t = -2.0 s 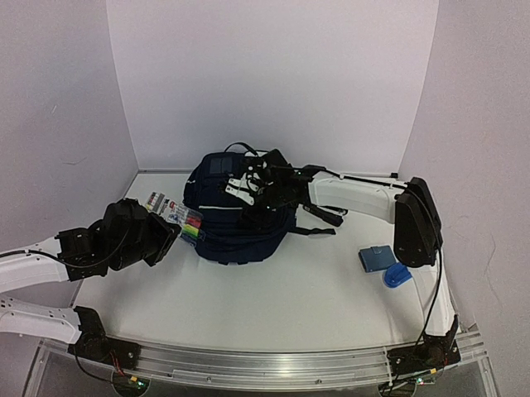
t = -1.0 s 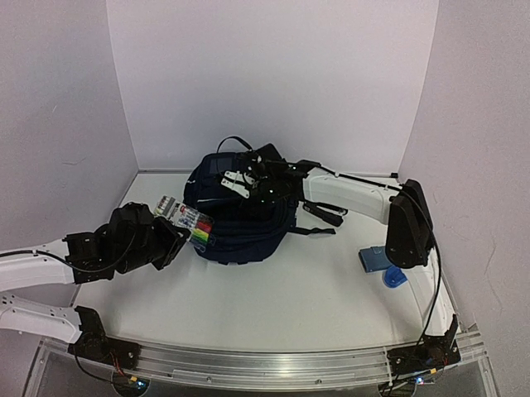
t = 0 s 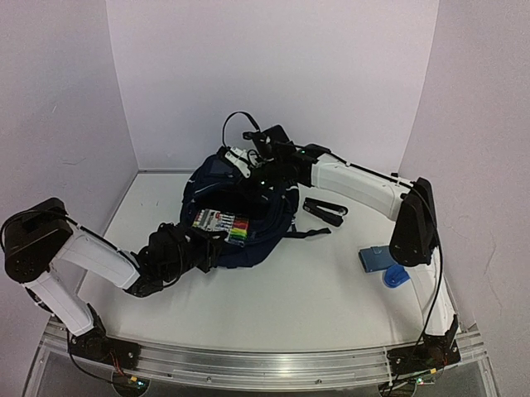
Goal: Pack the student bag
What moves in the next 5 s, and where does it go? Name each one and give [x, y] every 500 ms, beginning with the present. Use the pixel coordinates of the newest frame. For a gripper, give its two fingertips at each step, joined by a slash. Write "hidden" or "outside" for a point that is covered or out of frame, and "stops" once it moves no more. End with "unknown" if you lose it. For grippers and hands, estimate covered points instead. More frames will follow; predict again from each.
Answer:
navy backpack: [239, 212] [244, 216] [251, 216] [249, 217] stops
pack of colored markers: [220, 227] [226, 207] [232, 206] [235, 205] [237, 204] hidden hidden hidden hidden hidden hidden
black stapler: [325, 212] [326, 212] [327, 213] [327, 213] [327, 213] [327, 213] [327, 213] [327, 212] [326, 209] [330, 198] [322, 164]
left gripper: [226, 234]/[223, 239] [231, 212]/[229, 220] [232, 198]/[229, 218] [230, 194]/[226, 217] [227, 189]/[222, 217] [219, 189]/[206, 221] [210, 189]/[191, 226] [202, 189]/[178, 229] [202, 189]/[178, 229] [206, 180]/[181, 217] [223, 157]/[199, 187]
right gripper: [243, 185]/[248, 188] [249, 186]/[253, 189] [249, 183]/[254, 185] [246, 181]/[251, 184] [247, 181]/[253, 185] [277, 189]/[284, 195] [307, 197]/[316, 205] [333, 205]/[344, 214] [335, 207]/[344, 215] [339, 198]/[344, 206] [332, 167]/[337, 176]

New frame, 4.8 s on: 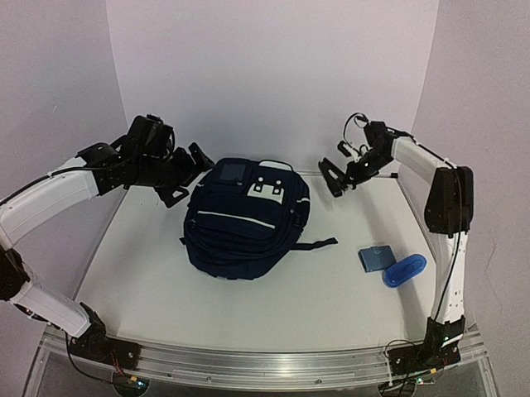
black stapler: [333, 177] [300, 138] [267, 164] [258, 168] [251, 176] [222, 204] [198, 218] [190, 222] [189, 225] [188, 227] [199, 222]
left gripper: [213, 165]/[187, 194] [245, 141]/[221, 173] [267, 156]/[253, 190] [264, 166]/[258, 179] [256, 175]/[251, 185] [228, 200]/[223, 212] [205, 213]/[198, 225] [198, 216]/[190, 230] [197, 218]/[190, 232] [196, 220]/[189, 234] [206, 216]/[199, 229]
right gripper: [342, 178]/[346, 187] [312, 144]/[317, 154] [282, 169]/[287, 179] [268, 173]/[273, 183] [260, 173]/[270, 190] [258, 186]/[276, 199] [246, 222]/[266, 235] [239, 228]/[254, 239] [235, 215]/[246, 222] [232, 202]/[238, 206] [230, 193]/[235, 197]

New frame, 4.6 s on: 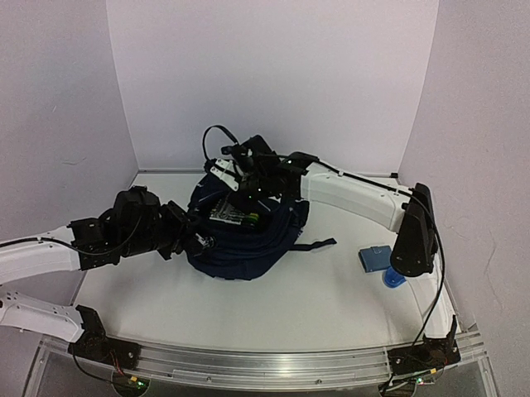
navy backpack: [247, 220] [245, 223] [243, 225] [242, 228] [240, 229] [240, 230] [240, 230] [240, 231] [240, 231] [248, 230] [268, 226]
pack of colored markers: [234, 215] [233, 215] [231, 215] [230, 215] [229, 216] [229, 216] [229, 218] [229, 219] [229, 221] [239, 215] [260, 213]
black stapler: [188, 227] [203, 220] [218, 213] [229, 207] [229, 207] [227, 210] [233, 216] [229, 211] [229, 208] hidden hidden
left gripper: [196, 221]/[189, 234] [210, 214]/[203, 227] [223, 208]/[217, 219] [234, 203]/[228, 213] [233, 202]/[227, 213] [226, 201]/[220, 215] [229, 205]/[222, 222] [218, 199]/[206, 226] [215, 200]/[201, 230] [220, 187]/[204, 214] [214, 189]/[189, 204]
right gripper: [231, 199]/[236, 203] [230, 191]/[235, 195] [229, 183]/[234, 187] [229, 176]/[233, 180] [229, 173]/[233, 176] [231, 170]/[235, 173] [232, 170]/[236, 173] [232, 170]/[236, 173] [232, 170]/[236, 174] [248, 167]/[253, 170] [269, 174]/[273, 177]

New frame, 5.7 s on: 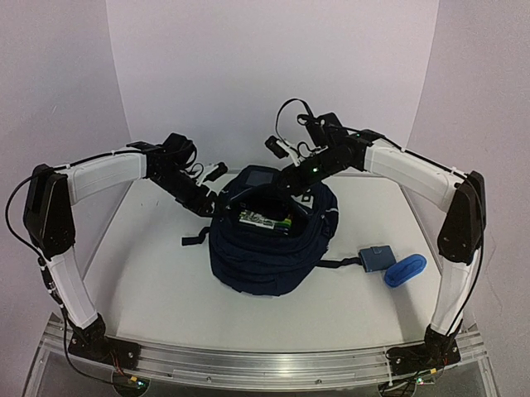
pack of colored markers: [265, 222] [266, 224] [270, 227] [270, 228] [270, 229] [270, 230] [270, 231] [269, 234] [268, 238] [268, 240] hidden
left gripper: [221, 211]/[214, 217] [235, 218]/[230, 223] [238, 220]/[233, 224] [235, 220]/[230, 224] [234, 220]/[228, 225] [231, 221]/[225, 226] [227, 221]/[222, 227] [224, 223]/[218, 228] [222, 228]/[215, 232] [221, 216]/[213, 222] [223, 210]/[213, 218]
right gripper: [275, 185]/[279, 189] [276, 188]/[280, 191] [279, 192]/[283, 195] [280, 194]/[284, 198] [281, 195]/[285, 198] [280, 196]/[284, 199] [278, 202]/[283, 206] [275, 210]/[285, 215] [272, 209]/[291, 216] [264, 210]/[283, 216] [260, 220]/[276, 225]

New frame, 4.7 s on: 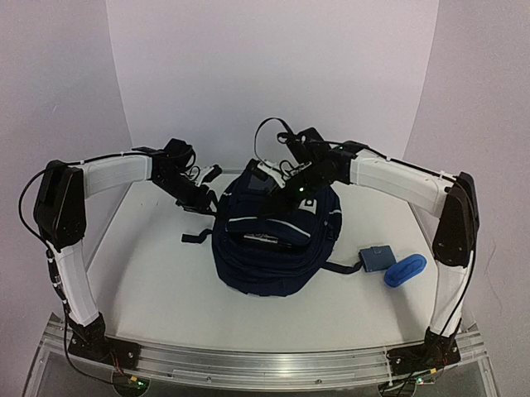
left gripper: [221, 208]/[213, 215] [225, 211]/[213, 219] [229, 213]/[213, 223] [231, 214]/[214, 226] [221, 212]/[207, 221] [225, 210]/[211, 219] [231, 216]/[215, 225] [229, 226]/[214, 231] [223, 229]/[212, 233] [217, 229]/[210, 235] [214, 230]/[210, 237]
right gripper: [260, 213]/[277, 218] [260, 224]/[276, 230] [261, 236]/[274, 242] [261, 243]/[272, 249] stops

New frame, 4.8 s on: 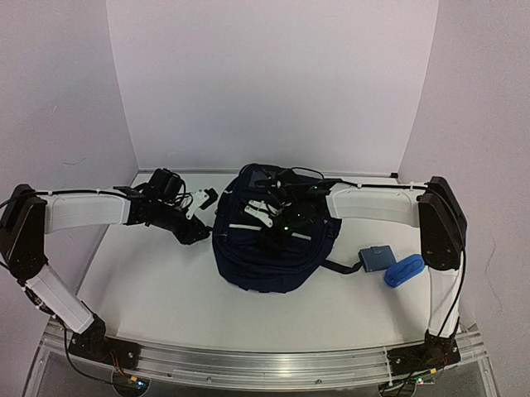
navy backpack: [275, 229] [276, 228] [277, 228] [277, 227] [277, 227] [270, 226] [266, 224] [266, 223] [265, 223] [261, 223] [254, 222]
left gripper: [213, 229]/[209, 236] [218, 232]/[213, 239] [223, 235]/[218, 241] [225, 235]/[220, 241] [225, 235]/[220, 240] [234, 244]/[229, 248] [238, 246]/[234, 250] [239, 246]/[235, 250] [242, 249]/[238, 252] [253, 251]/[249, 253] [274, 247]/[270, 249]
right gripper: [259, 243]/[271, 249] [260, 242]/[271, 248] [261, 242]/[272, 247] [262, 241]/[272, 246] [262, 240]/[272, 245] [260, 237]/[272, 242] [289, 212]/[299, 222] [313, 203]/[322, 214] [310, 227]/[317, 234] [309, 227]/[315, 233] [303, 226]/[308, 231]

